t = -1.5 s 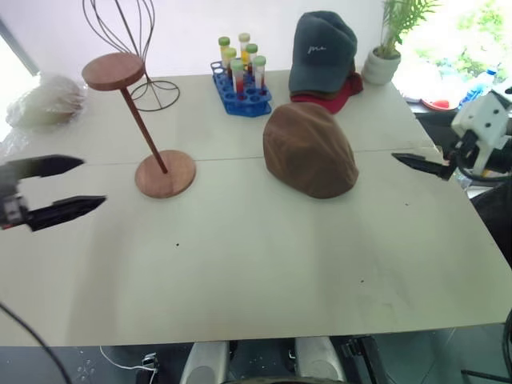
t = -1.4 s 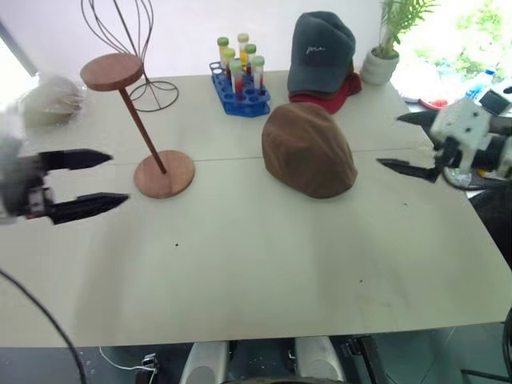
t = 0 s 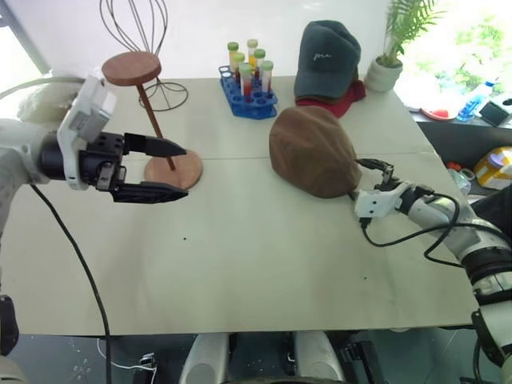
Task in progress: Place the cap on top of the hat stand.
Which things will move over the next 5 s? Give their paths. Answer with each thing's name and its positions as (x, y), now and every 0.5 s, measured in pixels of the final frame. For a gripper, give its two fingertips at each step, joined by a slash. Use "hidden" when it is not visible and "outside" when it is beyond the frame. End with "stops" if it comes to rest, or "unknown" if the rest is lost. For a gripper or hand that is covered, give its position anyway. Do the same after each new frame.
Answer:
brown flat cap: (310, 150) (303, 147) (293, 143) (277, 111) (209, 51) (93, 19) (60, 46) (83, 89) (92, 101) (115, 99) (118, 97)
left gripper: (187, 152)/(189, 193) (192, 149)/(194, 189) (194, 145)/(198, 185) (164, 127)/(175, 166) (99, 106)/(115, 138) (59, 112)/(67, 133) (51, 117)/(61, 136) (40, 117)/(63, 138) (40, 110)/(72, 136) (65, 110)/(98, 145) (103, 105)/(138, 155)
right gripper: (355, 161)/(346, 190) (339, 156)/(335, 178) (327, 155)/(326, 167) (320, 117)/(320, 125) (267, 47)/(266, 56) (150, 8)/(150, 17) (104, 27)/(104, 36) (142, 73)/(142, 82) (154, 88)/(156, 103) (206, 91)/(206, 130) (304, 79)/(300, 119)

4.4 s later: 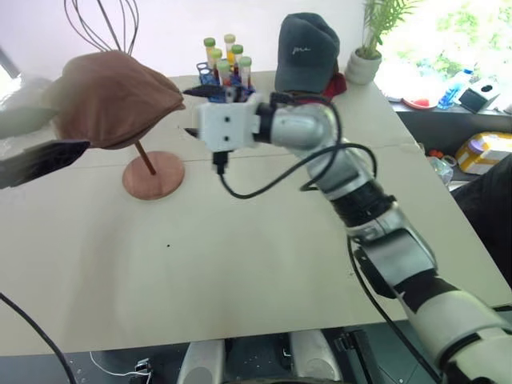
brown flat cap: (114, 99) (118, 98) (118, 94) (123, 91) (116, 90) (96, 82) (102, 91) (72, 90) (90, 96) (107, 102) (105, 102)
left gripper: (58, 112)/(90, 143) (93, 104)/(130, 154) (142, 109)/(168, 160) (148, 86)/(167, 135) (159, 110)/(163, 122) (113, 71)/(114, 85) (104, 86)/(105, 98) (58, 106)/(58, 117) (46, 125)/(71, 140) (34, 144)/(84, 162) (66, 131)/(95, 153)
right gripper: (182, 92)/(184, 130) (300, 88)/(294, 130) (322, 42)/(327, 73) (326, 40)/(329, 71) (326, 43)/(328, 77) (321, 53)/(322, 87) (318, 55)/(318, 90) (318, 64)/(320, 96) (315, 63)/(316, 94) (312, 62)/(312, 91) (313, 55)/(315, 87)

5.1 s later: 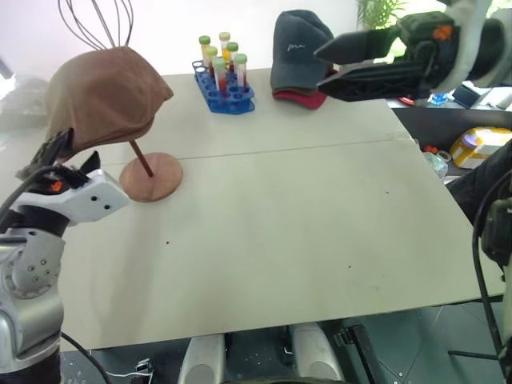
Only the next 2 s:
brown flat cap: (105, 102) (96, 102) (88, 105) (89, 106) (90, 108)
left gripper: (72, 129)/(97, 151) (62, 120)/(66, 134) outside outside outside
right gripper: (313, 54)/(316, 86) (313, 58)/(314, 90) (314, 61)/(313, 90) (316, 64)/(314, 91) (318, 68)/(315, 92)

